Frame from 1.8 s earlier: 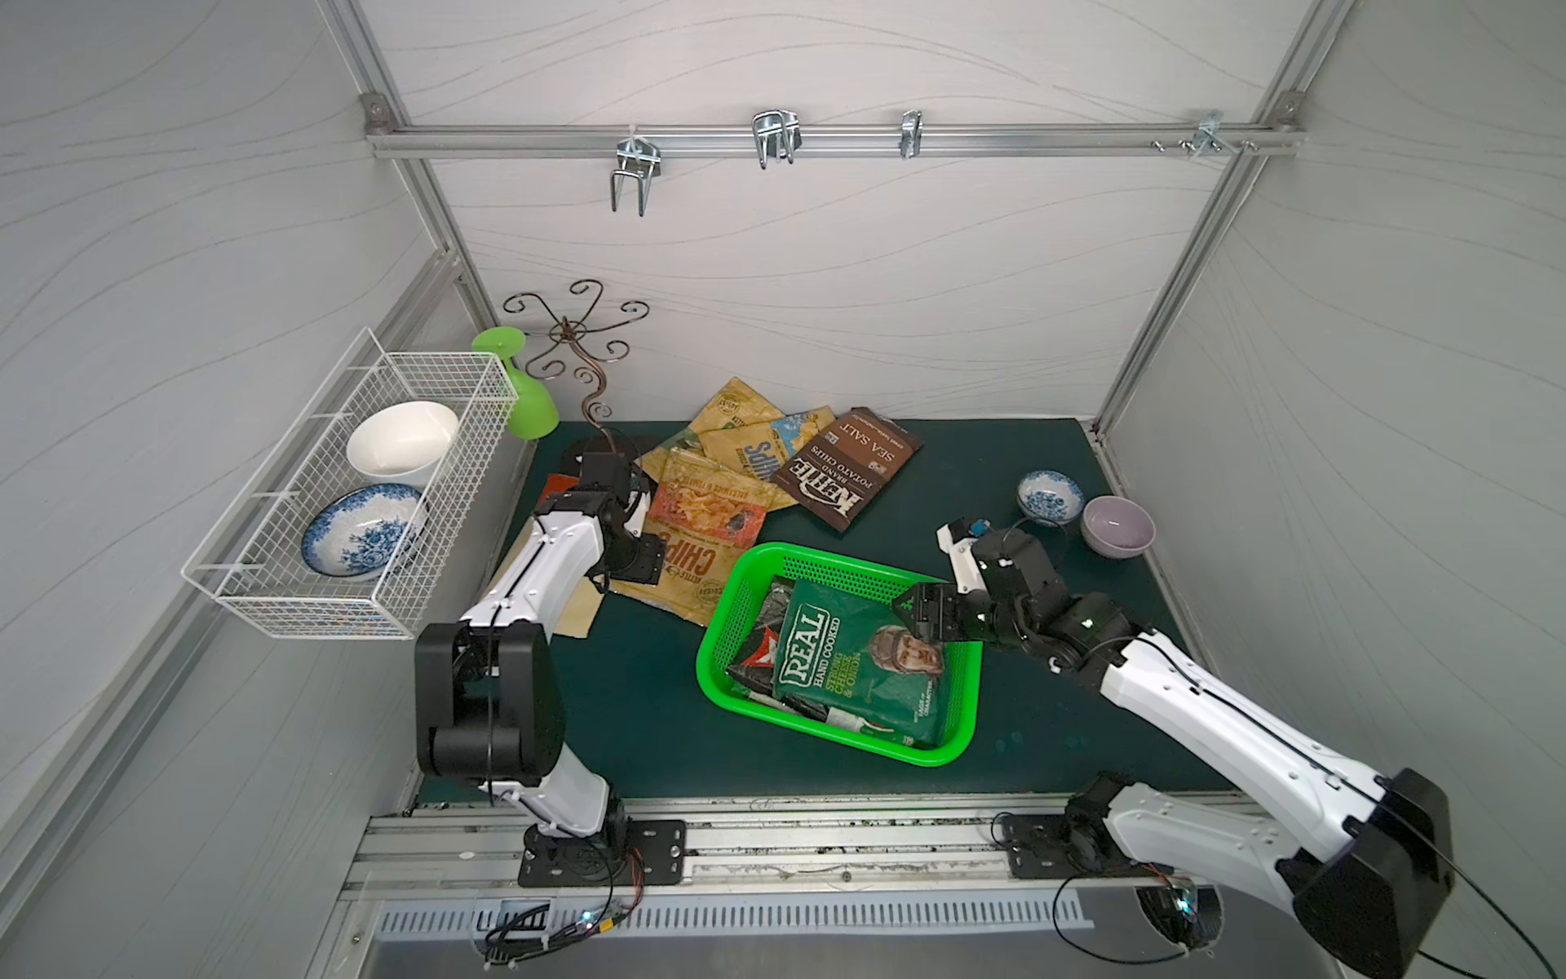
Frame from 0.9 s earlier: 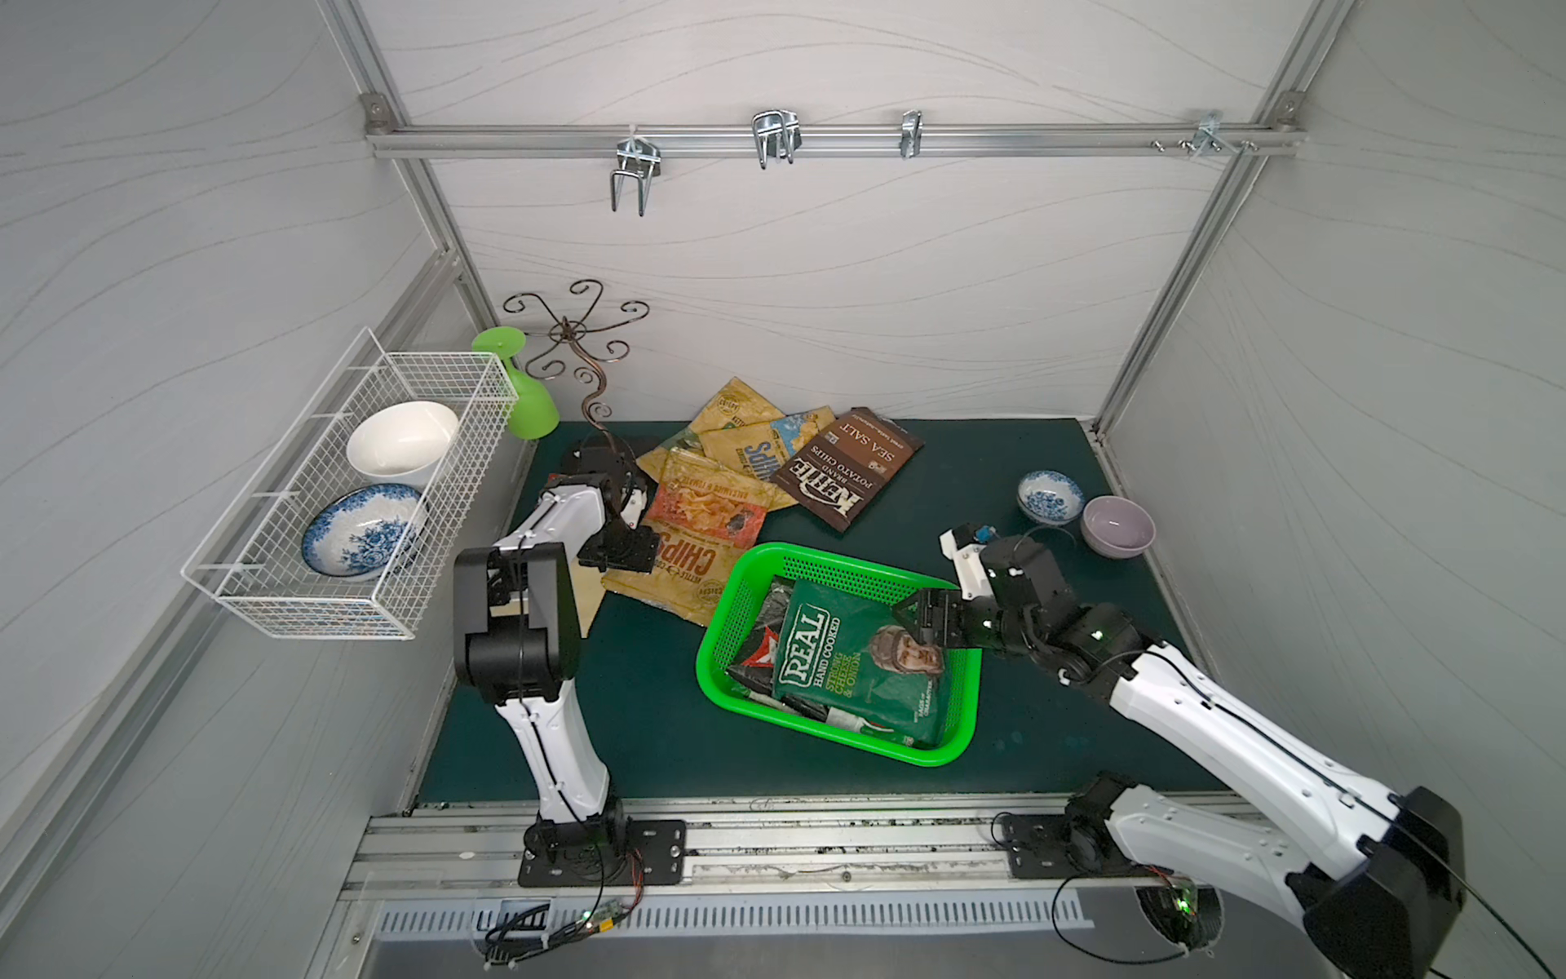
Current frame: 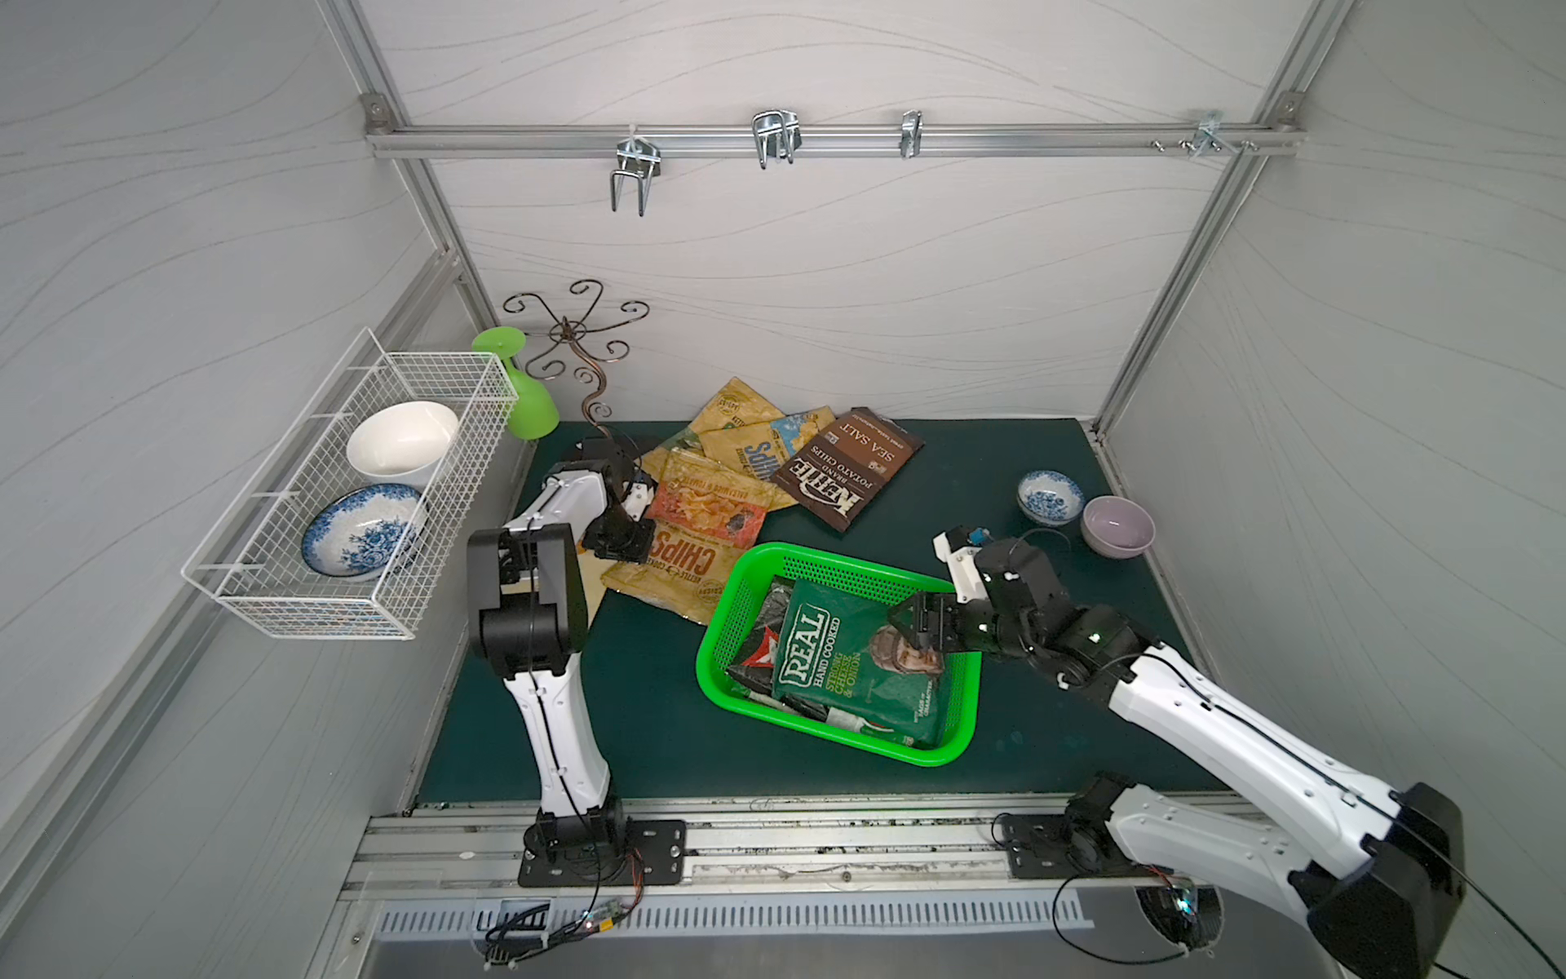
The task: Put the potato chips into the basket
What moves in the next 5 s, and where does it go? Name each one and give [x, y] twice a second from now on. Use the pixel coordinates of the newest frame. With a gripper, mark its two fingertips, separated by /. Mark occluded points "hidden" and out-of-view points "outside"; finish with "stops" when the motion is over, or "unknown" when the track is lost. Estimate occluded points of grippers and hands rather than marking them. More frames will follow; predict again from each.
tan and orange CHIPS bag: [685, 536] [683, 538] [679, 540] [680, 534] [687, 508] [749, 527] [797, 558] [832, 592] [849, 616] [843, 630] [838, 644]
robot's left gripper: [632, 558]/[648, 561] [636, 556]/[636, 556] [629, 549]/[630, 549] [621, 529]/[622, 529] [634, 505]/[634, 505] [673, 500]/[674, 501] [755, 569]/[755, 570] [788, 579]/[788, 579] [798, 571]/[798, 571] [797, 587]/[797, 587] [800, 542]/[799, 608]
robot's right gripper: [890, 616]/[927, 614] [888, 616]/[926, 614] [889, 614]/[927, 612] [891, 612]/[929, 609] [905, 604]/[941, 600] [913, 605]/[947, 601] [926, 608]/[959, 605] [939, 619]/[972, 616] [947, 626]/[980, 623] stops

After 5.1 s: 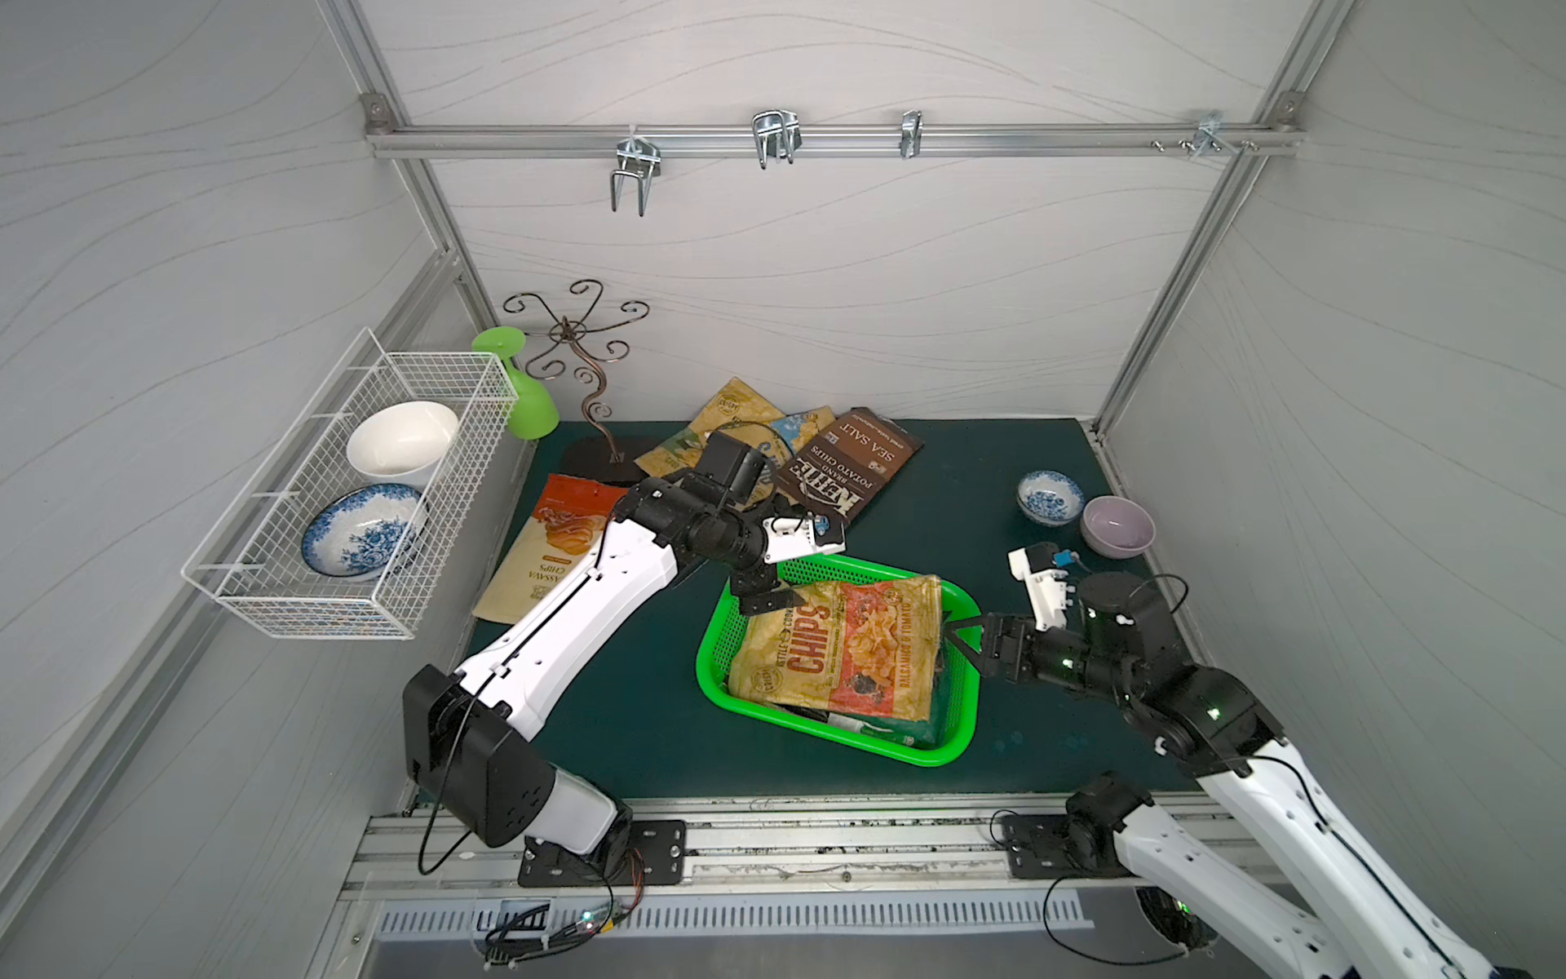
robot's left gripper: [799, 533]/[802, 599] [725, 554]/[766, 600] [674, 630]/[723, 665] [674, 623]/[724, 657] [673, 623]/[723, 657] [673, 623]/[723, 657] [656, 615]/[710, 646] [595, 591]/[636, 618] [573, 588]/[605, 613] [570, 598]/[579, 605] [568, 596]/[568, 596]
robot's right gripper: [946, 628]/[981, 627] [915, 621]/[956, 625] [925, 621]/[950, 619] [931, 620]/[941, 619] [937, 634]/[937, 634] [933, 643]/[963, 642] [909, 578]/[941, 581] [901, 579]/[932, 583] [904, 584]/[935, 588] stops

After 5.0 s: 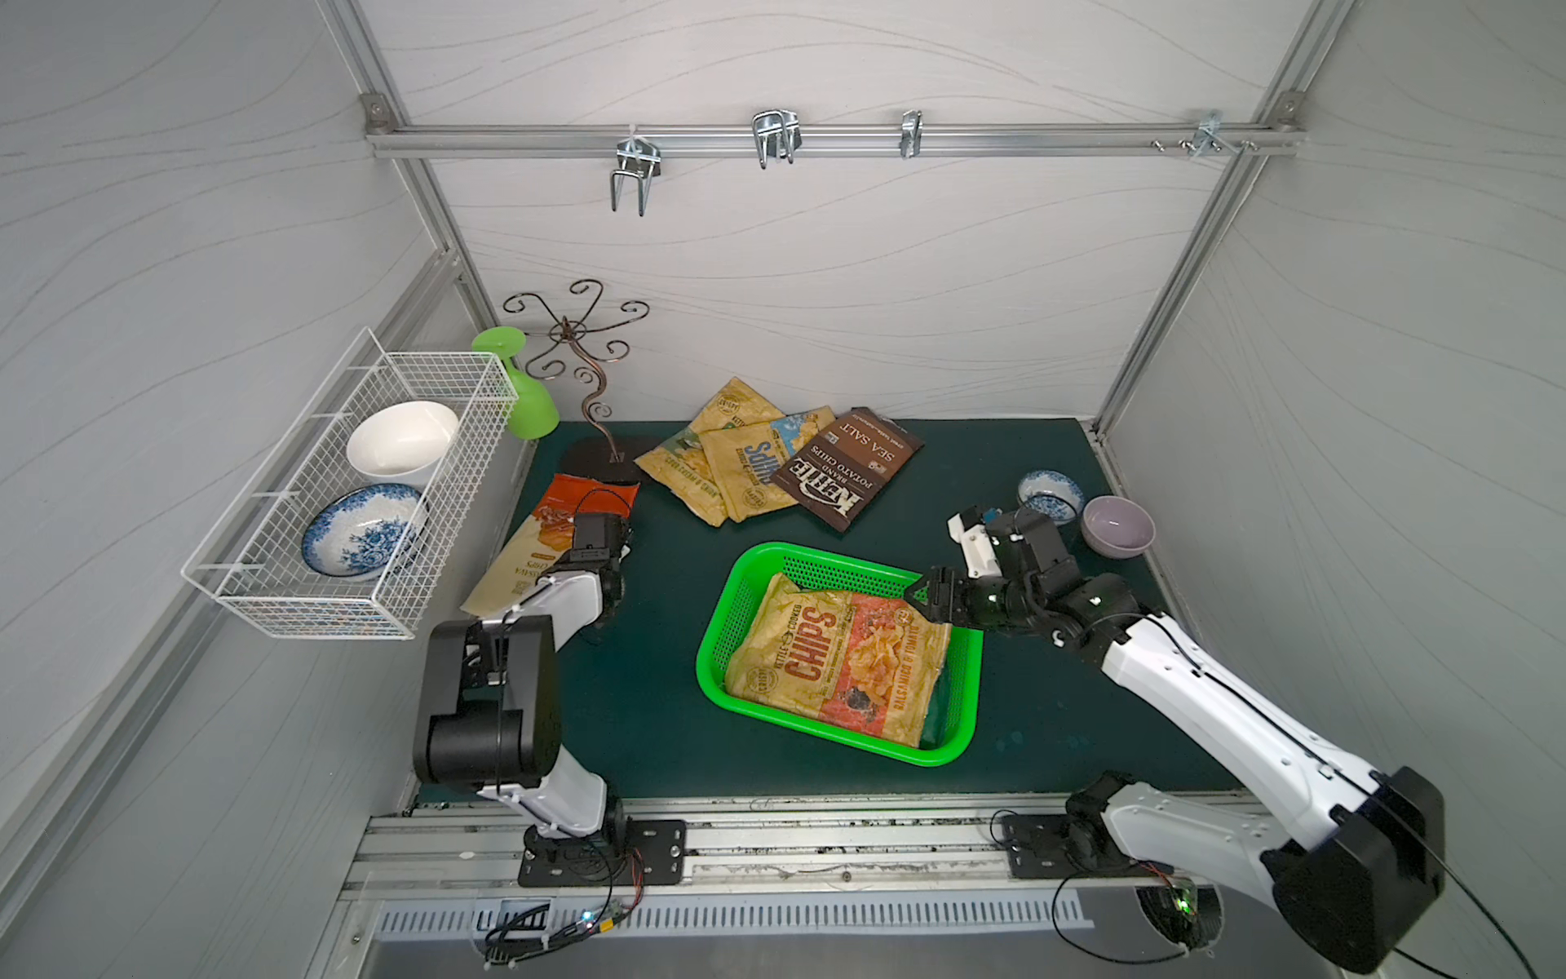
cream and red cassava chips bag: [551, 551] [592, 565] [648, 590] [648, 580] [673, 582] [706, 598] [715, 605] [718, 608] [736, 610] [796, 630] [797, 621]
robot's left gripper: [568, 596]/[568, 596] [573, 586]/[573, 586] [597, 580]/[597, 580] [600, 568]/[600, 568] [618, 565]/[618, 565] [634, 565]/[634, 565] [642, 565]/[642, 565] [643, 567]/[643, 567] [648, 573]/[654, 580] [652, 572]/[688, 621] [673, 617]/[696, 661]
robot's right gripper: [906, 595]/[936, 599] [888, 602]/[917, 600] [850, 621]/[876, 605] [814, 616]/[837, 595] [794, 599]/[811, 570] [817, 598]/[830, 560] [818, 587]/[830, 546] [799, 621]/[805, 598] [826, 594]/[826, 594] [850, 586]/[850, 586] [850, 582]/[850, 582]

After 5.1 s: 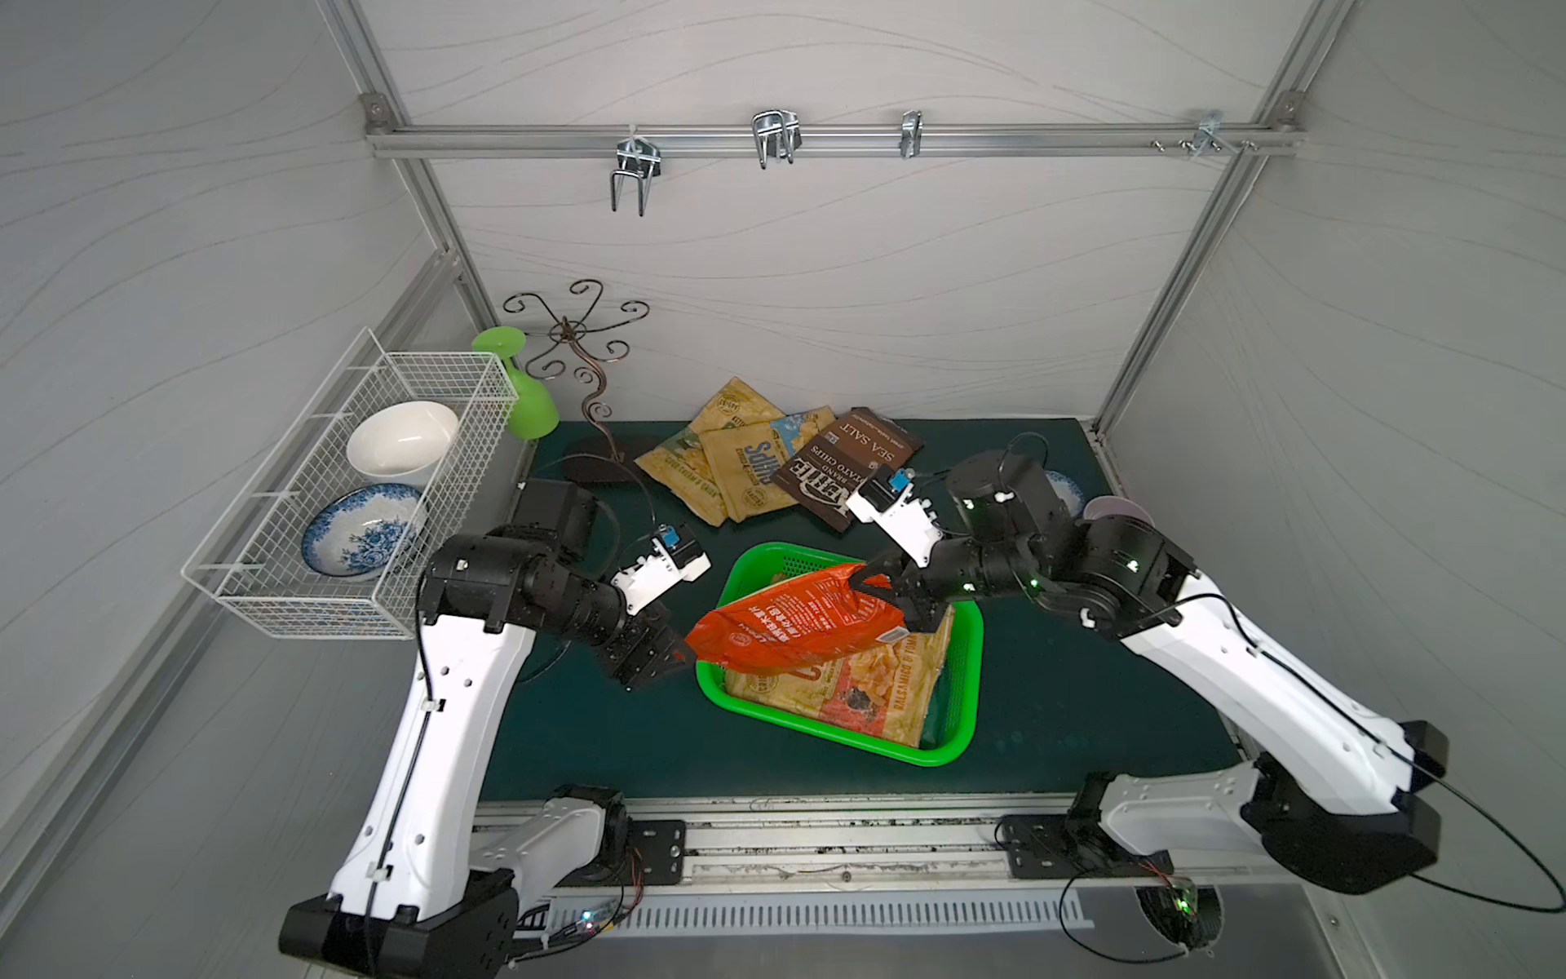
cream and red cassava chips bag: [798, 619] [801, 611] [817, 598] [837, 581] [844, 584] [851, 586] [850, 601] [843, 623] [837, 645] stops
robot's left gripper: [670, 618]/[693, 659] [683, 619]/[688, 626] [701, 589]/[701, 590] [748, 550]/[748, 551] [759, 535]/[760, 535] [761, 548]/[762, 549] [730, 599]/[739, 614] [711, 622]/[736, 680] [687, 633]/[730, 676] stops
robot's right gripper: [853, 579]/[853, 579] [860, 575]/[860, 575] [887, 585]/[887, 585] [923, 553]/[923, 553] [931, 554]/[931, 554] [931, 572]/[931, 572] [928, 608]/[951, 600] [925, 614]/[946, 605] [855, 678]/[868, 670] [850, 696]/[865, 688] [855, 669]/[879, 656]

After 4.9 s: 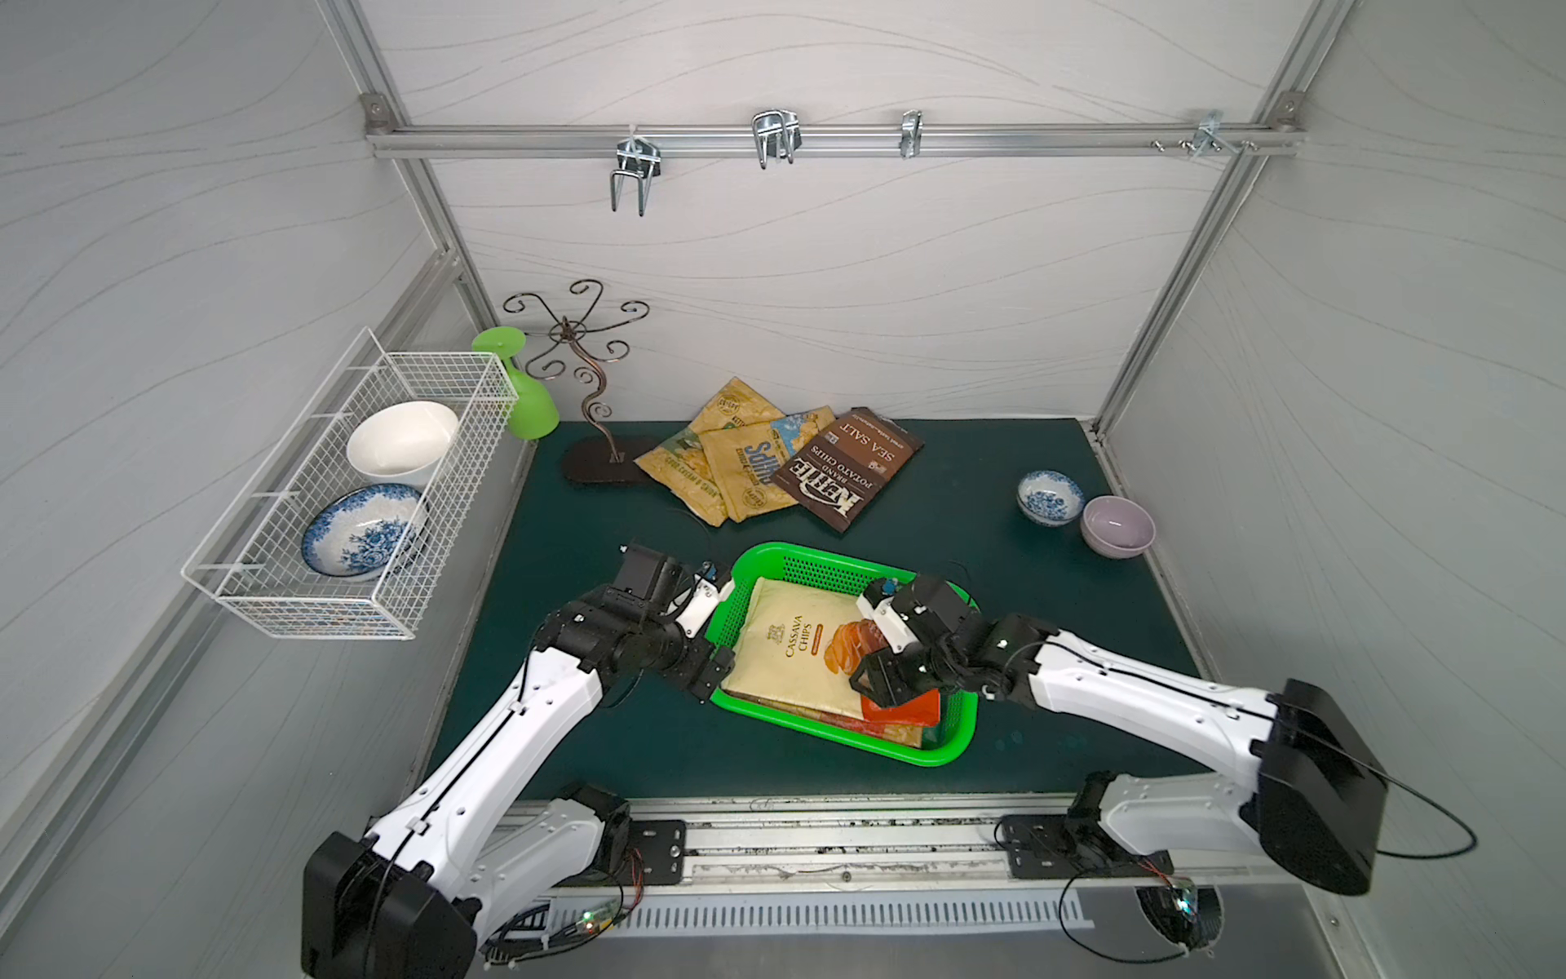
brown Kettle chips bag: [844, 467] [844, 467] [844, 467] [844, 467] [842, 467] [842, 466] [851, 460] [864, 471] [854, 507] [829, 552] [822, 565]
robot's left gripper: [684, 629]/[731, 667] [674, 626]/[723, 661] [662, 624]/[713, 655] [661, 624]/[712, 655] [660, 624]/[712, 655] [660, 624]/[712, 655] [662, 626]/[713, 656] [664, 625]/[713, 659] [684, 550]/[730, 602] [735, 590]/[767, 654] [753, 578]/[786, 643]
robot's right gripper: [853, 681]/[876, 670] [894, 559]/[922, 562] [900, 498]/[923, 510] [881, 477]/[898, 490] [872, 473]/[883, 484] [879, 471]/[879, 471] [883, 418]/[883, 418] [891, 420]/[891, 420] [892, 490]/[892, 490] [869, 541]/[869, 541] [874, 528]/[874, 528]

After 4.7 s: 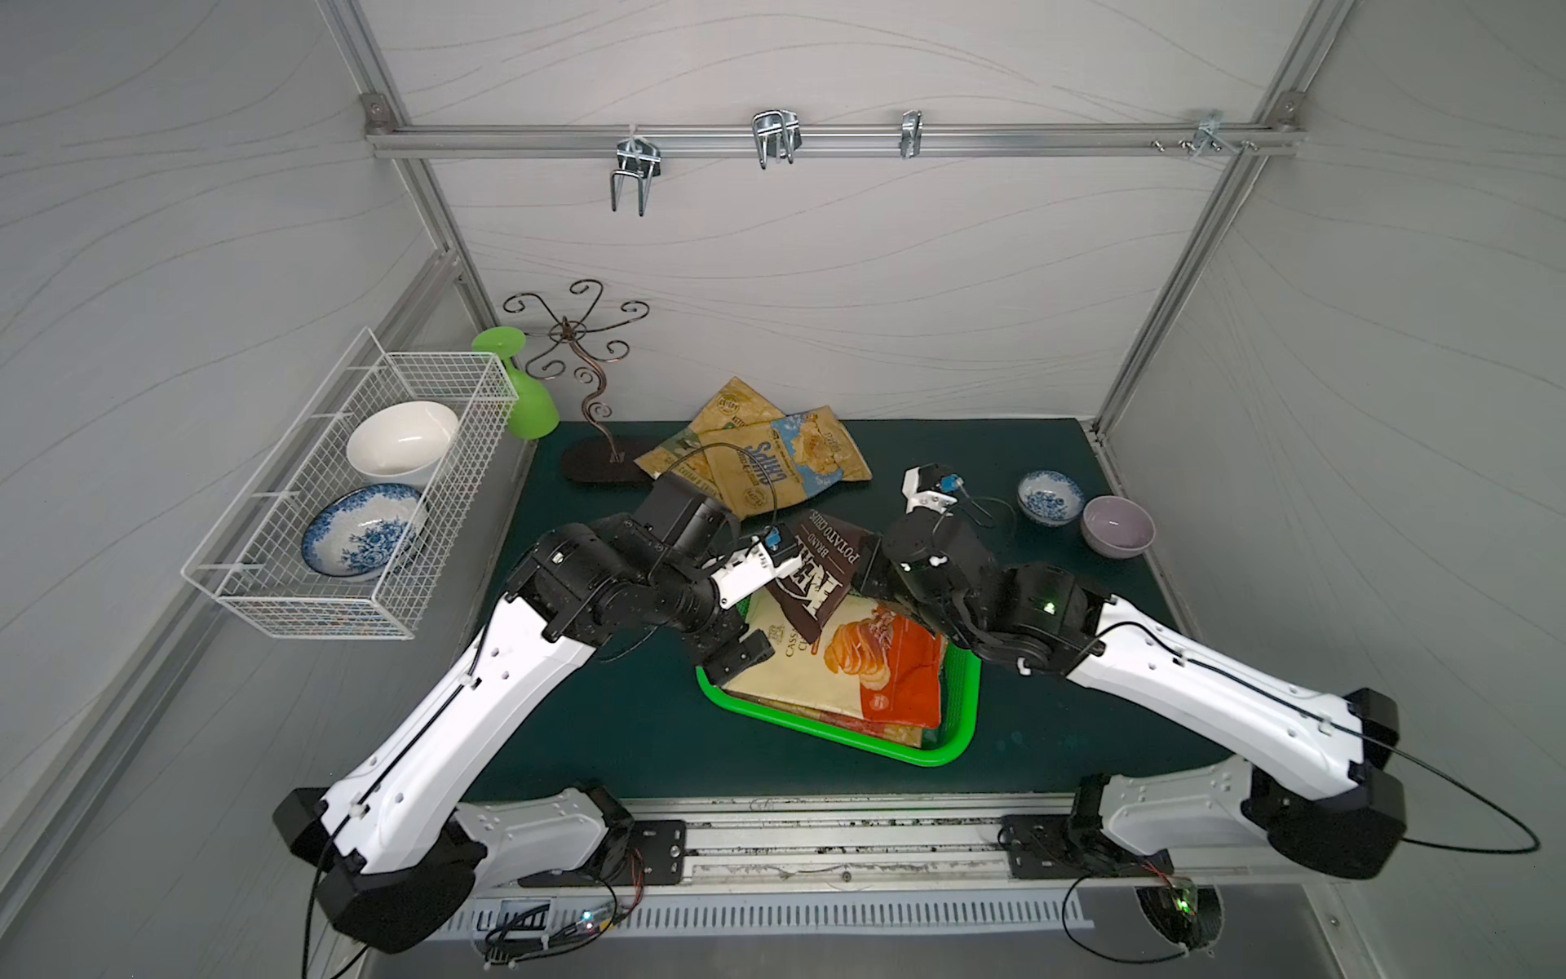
brown Kettle chips bag: [820, 570] [824, 561] [828, 555] [837, 565] [847, 581] [792, 602] [770, 608] [784, 602] [774, 599] [795, 582] [798, 577]
robot's left gripper: [739, 589]/[771, 654] [758, 570]/[793, 633] [768, 551]/[805, 614] [774, 539]/[795, 572] [774, 522]/[774, 523] [770, 520]/[770, 521] [768, 521]/[768, 521] [769, 516]/[769, 516] [769, 513]/[769, 513] [768, 505]/[769, 505] [762, 499]/[762, 499]
robot's right gripper: [867, 539]/[867, 539] [874, 527]/[874, 527] [863, 530]/[863, 530] [860, 534]/[860, 534] [847, 544]/[851, 546] [845, 577]/[863, 572] [826, 684]/[847, 658] [809, 651]/[841, 626] [776, 669]/[813, 631] [768, 631]/[812, 604] [807, 626]/[833, 613]

